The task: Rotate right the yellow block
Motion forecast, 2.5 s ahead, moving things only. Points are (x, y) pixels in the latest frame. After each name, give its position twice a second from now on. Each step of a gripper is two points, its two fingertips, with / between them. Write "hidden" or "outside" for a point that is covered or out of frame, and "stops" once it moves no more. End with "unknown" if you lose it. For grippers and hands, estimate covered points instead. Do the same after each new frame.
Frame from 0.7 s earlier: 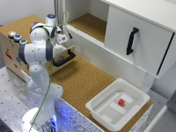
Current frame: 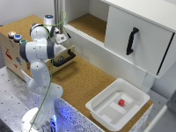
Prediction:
gripper: (54, 44)/(47, 48) (51, 45)/(48, 46) (51, 45)/(48, 46) (51, 46)/(48, 45) (53, 51)/(51, 50) (54, 49)/(50, 46)

